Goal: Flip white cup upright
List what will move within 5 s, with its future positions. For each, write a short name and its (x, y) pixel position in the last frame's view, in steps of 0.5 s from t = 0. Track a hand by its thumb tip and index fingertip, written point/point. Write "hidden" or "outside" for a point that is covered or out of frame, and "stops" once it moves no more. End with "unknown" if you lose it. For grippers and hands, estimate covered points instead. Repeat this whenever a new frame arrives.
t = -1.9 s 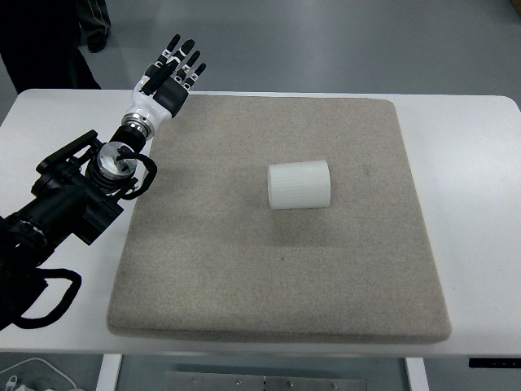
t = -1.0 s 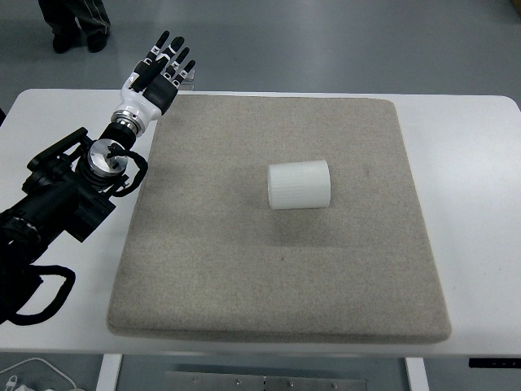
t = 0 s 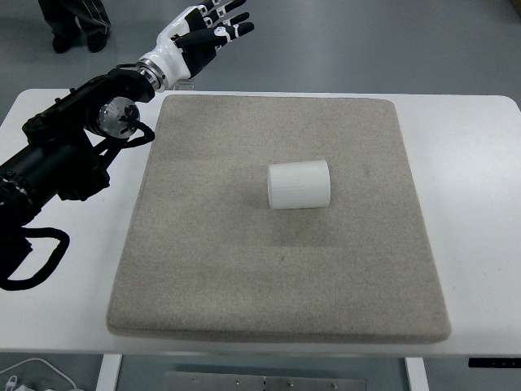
white cup: (299, 185) (299, 185) (299, 185) (299, 185) (299, 185) (299, 185) (299, 185) (299, 186) (298, 184) (299, 174) (307, 140)
black and white robot hand: (252, 26)/(236, 0) (300, 63)/(309, 4) (295, 130)/(317, 78) (284, 171)/(316, 122) (294, 190)/(327, 144) (301, 196)/(332, 151) (301, 202)/(330, 158) (304, 208)/(333, 165) (303, 205)/(332, 166) (306, 193)/(332, 156) (317, 155)/(336, 114)

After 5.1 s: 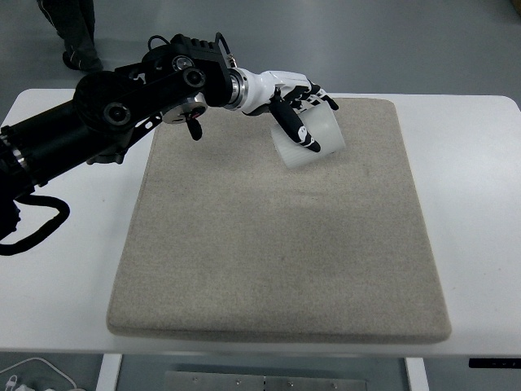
white cup: (309, 135) (290, 115) (272, 94) (264, 108) (267, 138) (268, 148) (267, 147) (260, 148) (255, 155) stops
black and white robot hand: (318, 150)/(337, 108) (297, 127)/(307, 81) (275, 105)/(277, 53) (268, 119)/(267, 65) (271, 149)/(271, 99) (272, 158)/(271, 110) (273, 157)/(270, 108) (273, 156)/(266, 99) (280, 137)/(272, 76) (277, 87)/(260, 25) (247, 31)/(221, 0)

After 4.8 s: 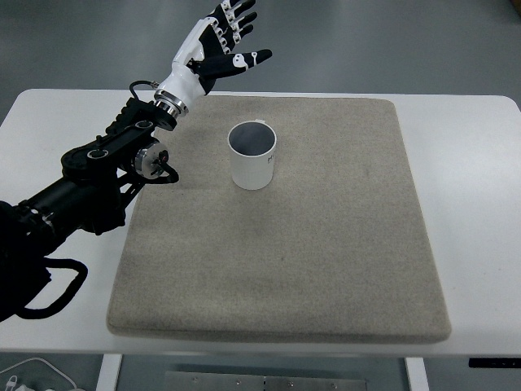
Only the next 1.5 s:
black and white robot hand: (270, 54)/(248, 0) (215, 1)/(183, 0) (200, 12)/(177, 12) (186, 23)/(170, 25)

